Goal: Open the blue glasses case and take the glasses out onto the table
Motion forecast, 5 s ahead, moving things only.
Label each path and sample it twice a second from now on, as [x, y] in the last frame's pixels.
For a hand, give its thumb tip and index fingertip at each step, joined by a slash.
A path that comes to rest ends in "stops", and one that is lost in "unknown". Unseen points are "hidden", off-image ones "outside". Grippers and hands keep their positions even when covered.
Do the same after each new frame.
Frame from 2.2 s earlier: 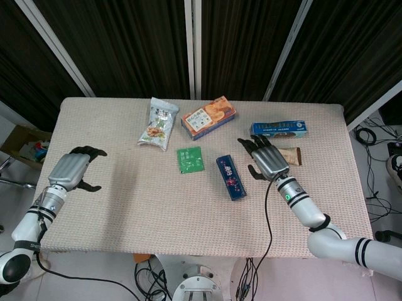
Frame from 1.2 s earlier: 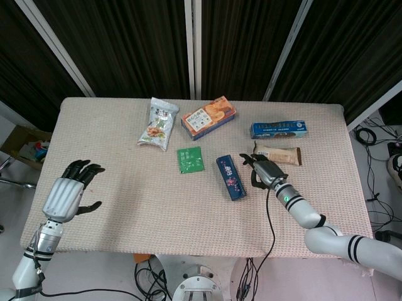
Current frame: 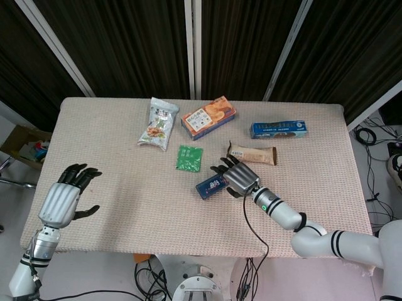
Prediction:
blue glasses case: [216, 182] [216, 182] [216, 182] [215, 183] [212, 183] [209, 182] [207, 180] [206, 177] [206, 176] [210, 184] [214, 193]
thin-framed glasses: hidden hidden hidden hidden hidden hidden [209, 185] [209, 185] [209, 184] [208, 191] [207, 198]
right robot hand: [227, 188]/[210, 167] [227, 187]/[211, 169] [226, 186]/[213, 171] [225, 185]/[214, 172] [221, 185]/[209, 171] [216, 180]/[202, 163] [210, 165]/[196, 145] [226, 173]/[215, 159] [235, 182]/[224, 173] [226, 197]/[216, 187] [210, 210]/[199, 200]

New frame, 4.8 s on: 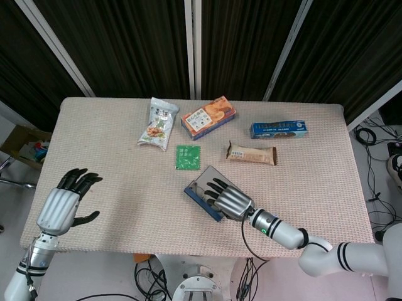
blue glasses case: [214, 193] [214, 193] [226, 195] [230, 196] [230, 196] [230, 196] [230, 196] [229, 197] [222, 194] [211, 181] [211, 175]
thin-framed glasses: [207, 198] hidden [217, 196] [221, 191] [222, 191] [222, 191] [222, 191] [221, 191] [216, 186] [207, 172] [209, 172]
right robot hand: [216, 212]/[207, 201] [197, 205]/[182, 198] [211, 188]/[198, 178] [229, 183]/[221, 174] [221, 187]/[208, 174] [217, 188]/[204, 176] [217, 189]/[205, 178] [216, 189]/[206, 178] [213, 183]/[204, 171] [206, 170]/[198, 156] [206, 169]/[198, 154]

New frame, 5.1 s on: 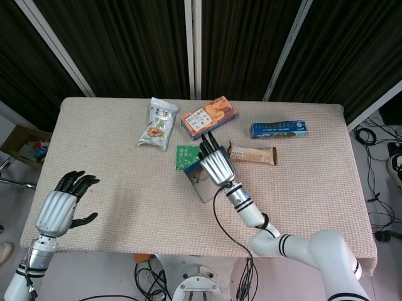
thin-framed glasses: [209, 172] [222, 187] [222, 187] [222, 187] [222, 187] [222, 187] [221, 187] [211, 201] [191, 219] [188, 222] [188, 222]
left robot hand: [97, 213]/[99, 181] [97, 213]/[100, 181] [98, 214]/[100, 181] [99, 214]/[102, 181] [97, 214]/[100, 181] [96, 214]/[99, 181] [95, 214]/[98, 181] [95, 215]/[98, 182] [94, 217]/[97, 183] [90, 214]/[92, 181] [75, 211]/[75, 178]
right robot hand: [206, 169]/[199, 154] [207, 168]/[198, 151] [208, 163]/[195, 141] [226, 189]/[219, 176] [224, 189]/[217, 176] [222, 188]/[216, 176] [221, 186]/[215, 176] [209, 200]/[202, 191] [188, 219]/[182, 209] [206, 206]/[192, 189] [274, 189]/[266, 160]

